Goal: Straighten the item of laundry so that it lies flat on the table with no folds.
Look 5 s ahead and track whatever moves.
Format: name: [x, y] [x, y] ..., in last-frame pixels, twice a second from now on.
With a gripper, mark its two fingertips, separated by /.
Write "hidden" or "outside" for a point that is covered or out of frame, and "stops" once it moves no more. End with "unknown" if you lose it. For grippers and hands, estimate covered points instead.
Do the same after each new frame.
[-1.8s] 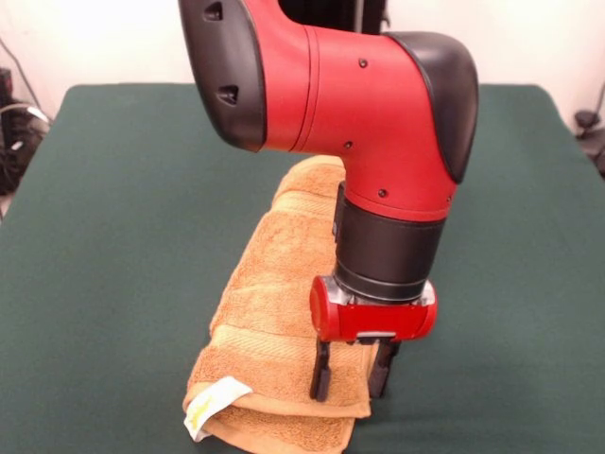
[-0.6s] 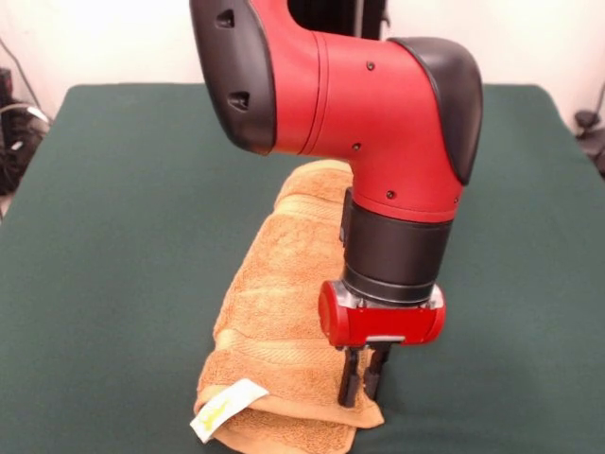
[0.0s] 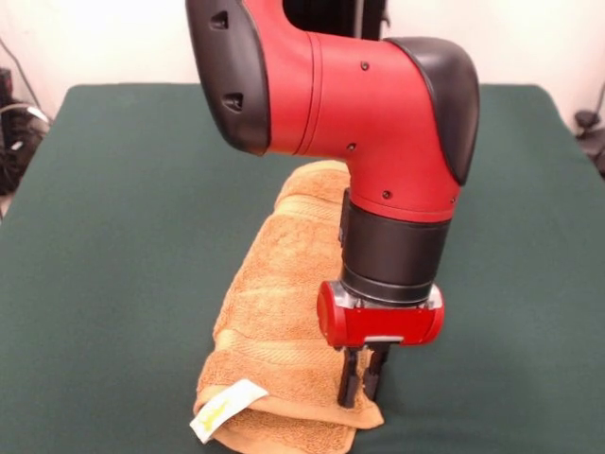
orange towel: [304, 307] [299, 308] [268, 307] [255, 310] stops
gripper: [357, 409]/[356, 409] [351, 408]/[350, 408] [287, 406]/[286, 406] [244, 405]/[243, 405] [247, 406]/[246, 406] [252, 404]/[251, 404] [267, 399]/[266, 399] [289, 397]/[244, 401] [289, 395]/[243, 399] [288, 390]/[243, 394] [288, 386]/[244, 390]

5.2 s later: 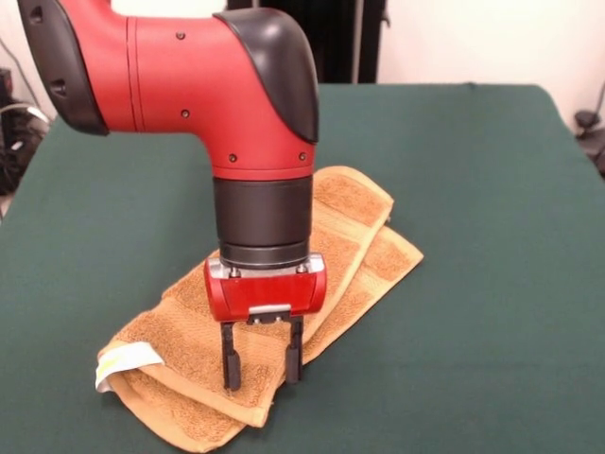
gripper: [287, 385]/[242, 389] [290, 381]/[245, 385] [291, 380]/[247, 384] [294, 378]/[249, 382] [294, 377]/[250, 382] [294, 377]/[249, 382] [294, 376]/[249, 381] [293, 374]/[248, 379] [271, 374]/[271, 374] [268, 373]/[268, 373] [251, 339]/[251, 339]

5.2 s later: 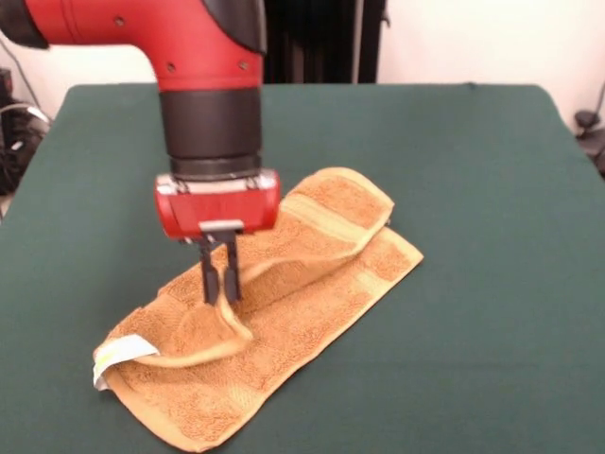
orange towel: [255, 306] [250, 304] [246, 291] [241, 287] [237, 286] [223, 282] [206, 281] [199, 279] stops
gripper: [238, 317]/[238, 317] [180, 274]/[180, 274] [150, 265]/[150, 265] [143, 263]/[143, 263] [146, 265]/[146, 265] [105, 260]/[105, 260] [61, 242]/[61, 242] [57, 232]/[57, 232] [64, 229]/[64, 229] [70, 237]/[70, 237] [68, 250]/[68, 250]

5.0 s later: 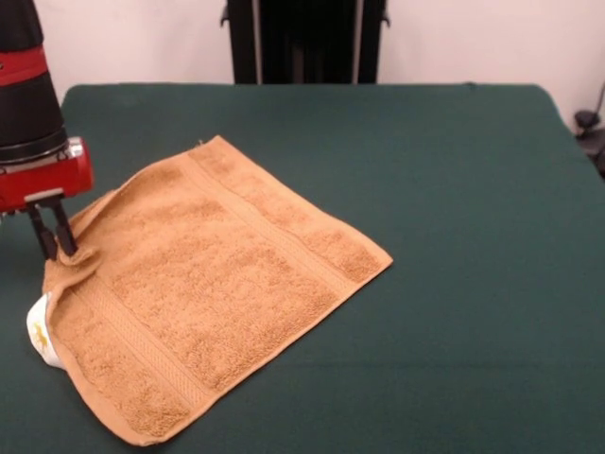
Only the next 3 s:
gripper: [67, 253]/[67, 253] [69, 260]/[68, 260] [87, 262]/[46, 274] [97, 258]/[57, 272] [91, 233]/[48, 249] [155, 217]/[112, 237] [179, 214]/[136, 235]

